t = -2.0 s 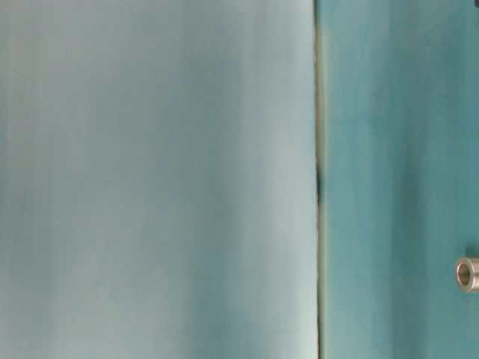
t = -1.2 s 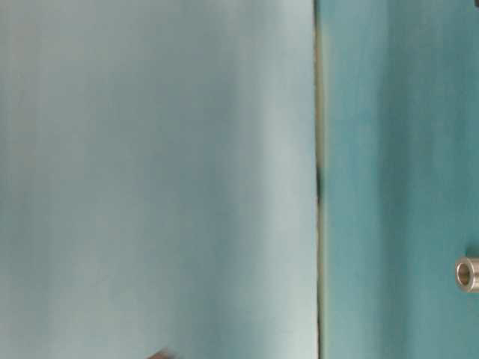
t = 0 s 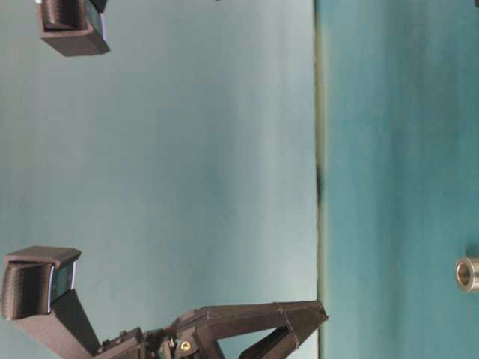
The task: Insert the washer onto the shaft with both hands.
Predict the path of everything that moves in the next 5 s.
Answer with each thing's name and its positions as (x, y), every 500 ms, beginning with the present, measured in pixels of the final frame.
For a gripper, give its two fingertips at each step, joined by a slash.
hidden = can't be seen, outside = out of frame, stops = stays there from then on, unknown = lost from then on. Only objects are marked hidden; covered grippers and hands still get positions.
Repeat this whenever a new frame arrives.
left gripper: (327, 316)/(322, 305) (371, 311)/(341, 294) (427, 298)/(388, 281) (464, 288)/(429, 272) (478, 284)/(451, 268) (478, 283)/(460, 268) (478, 282)/(460, 268) (478, 282)/(460, 268) (478, 276)/(463, 265) (478, 275)/(468, 267) (478, 277)/(470, 268)
right gripper: outside (373, 4)/(389, 0) (387, 12)/(408, 0) (417, 17)/(441, 0) (440, 16)/(464, 0) (457, 11)/(478, 0) (463, 10)/(478, 0) (468, 9)/(478, 0) (471, 9)/(478, 0) (476, 5)/(478, 0) (478, 2)/(478, 0)

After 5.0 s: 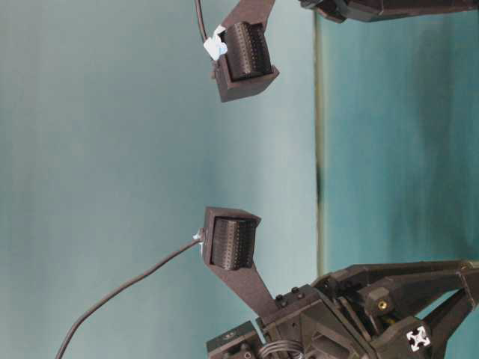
silver ring washer: (472, 277) (472, 277) (442, 262) (389, 234) (345, 217) (319, 203) (306, 191) (298, 178) (304, 164) (310, 149) (315, 136)
dark threaded shaft: hidden hidden (474, 22) (419, 45) (387, 53) (379, 52) (364, 56) (352, 62) (344, 78) (341, 85) (341, 87)
left gripper: (478, 277)/(470, 268) (478, 277)/(469, 268) (453, 260)/(443, 253) (398, 232)/(389, 226) (356, 214)/(345, 209) (327, 197)/(318, 193) (312, 182)/(305, 180) (301, 168)/(295, 166) (307, 153)/(301, 151) (313, 136)/(307, 135) (317, 122)/(312, 122)
right gripper: (478, 2)/(478, 0) (478, 2)/(478, 0) (475, 4)/(478, 0) (433, 24)/(444, 12) (403, 34)/(414, 24) (395, 35)/(407, 25) (382, 41)/(395, 31) (370, 50)/(384, 40) (363, 67)/(376, 58) (360, 76)/(373, 67) (360, 77)/(373, 68)

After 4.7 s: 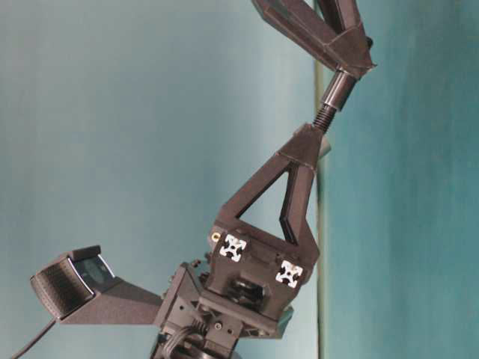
silver ring washer: (312, 142) (317, 132) (322, 122) (328, 113) (335, 105) (342, 100) (346, 100) (348, 99) (351, 98) (359, 94) (359, 95)
dark threaded shaft: (342, 86) (340, 87) (339, 89) (337, 91) (337, 96) (339, 99) (345, 100) (348, 100) (352, 98) (359, 94) (359, 95)
left gripper: (315, 128)/(310, 128) (319, 118)/(314, 118) (323, 107)/(318, 107) (328, 98)/(324, 98) (336, 91)/(331, 91) (339, 85)/(339, 87) (336, 81)/(348, 91) (332, 90)/(351, 101) (338, 150)/(337, 151) (349, 250)/(320, 239) (353, 270)/(323, 254)
right gripper: (361, 76)/(373, 67) (359, 78)/(372, 69) (358, 80)/(371, 71) (357, 84)/(371, 75) (358, 89)/(371, 81) (359, 92)/(372, 85) (362, 91)/(376, 83) (364, 90)/(378, 82) (368, 88)/(382, 79) (376, 84)/(389, 75) (376, 84)/(389, 75)

